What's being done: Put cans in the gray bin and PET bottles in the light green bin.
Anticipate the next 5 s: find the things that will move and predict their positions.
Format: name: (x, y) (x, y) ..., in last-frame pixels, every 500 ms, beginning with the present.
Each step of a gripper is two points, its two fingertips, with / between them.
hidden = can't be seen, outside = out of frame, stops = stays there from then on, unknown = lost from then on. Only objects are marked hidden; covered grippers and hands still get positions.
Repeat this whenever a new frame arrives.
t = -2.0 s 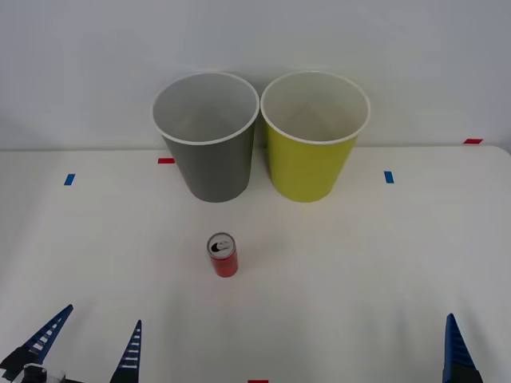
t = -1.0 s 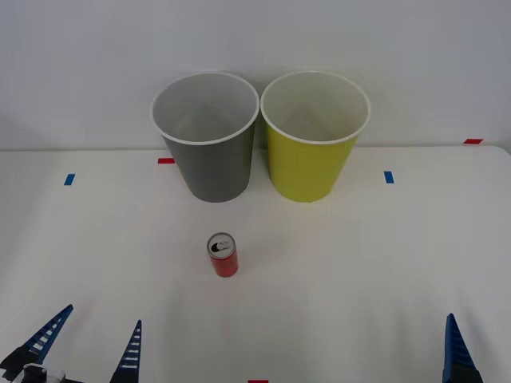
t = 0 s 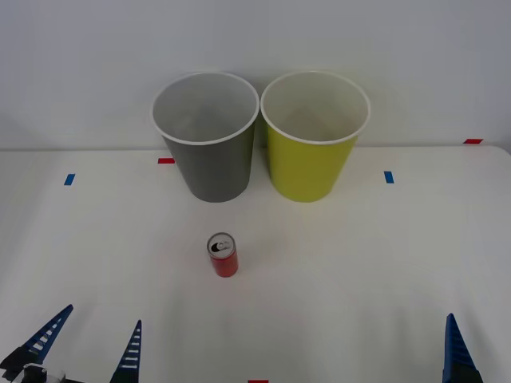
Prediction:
robot's left gripper: (137, 324)/(73, 309) (137, 324)/(73, 309) (141, 334)/(79, 320) (162, 333)/(107, 304) (192, 323)/(146, 289) (220, 310)/(179, 273) (228, 297)/(187, 262) (237, 285)/(197, 252) (245, 276)/(206, 244) (256, 264)/(217, 234) (247, 253)/(225, 236)

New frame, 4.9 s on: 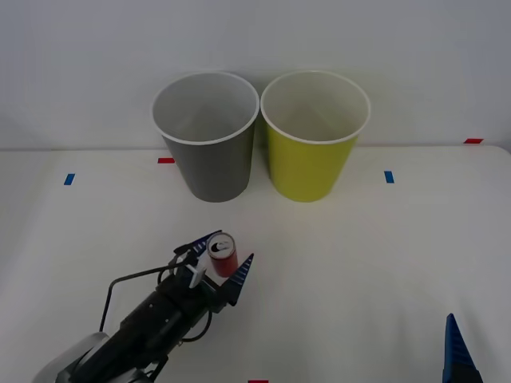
red soda can: (223, 255) (225, 253) (228, 243) (191, 223) (141, 194) (140, 128) (168, 67) (185, 46) (200, 53) (207, 57) hidden
robot's left gripper: (250, 255)/(223, 235) (235, 245)/(234, 243) (240, 234)/(238, 233) (201, 211)/(199, 210) (153, 184)/(151, 182) (156, 112)/(154, 111) (185, 63)/(183, 62) (200, 38)/(198, 37) (213, 47)/(211, 46) (219, 51)/(217, 50) (233, 55)/(192, 41)

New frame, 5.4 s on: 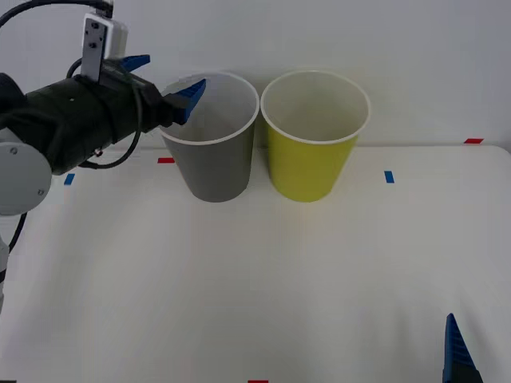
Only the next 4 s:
robot's left gripper: (204, 83)/(154, 60) (173, 137)/(123, 113) (157, 185)/(106, 164) (162, 210)/(107, 191) (168, 243)/(112, 225) (146, 290)/(89, 272) (122, 327)/(58, 316) (106, 345)/(39, 339) (106, 345)/(38, 340)

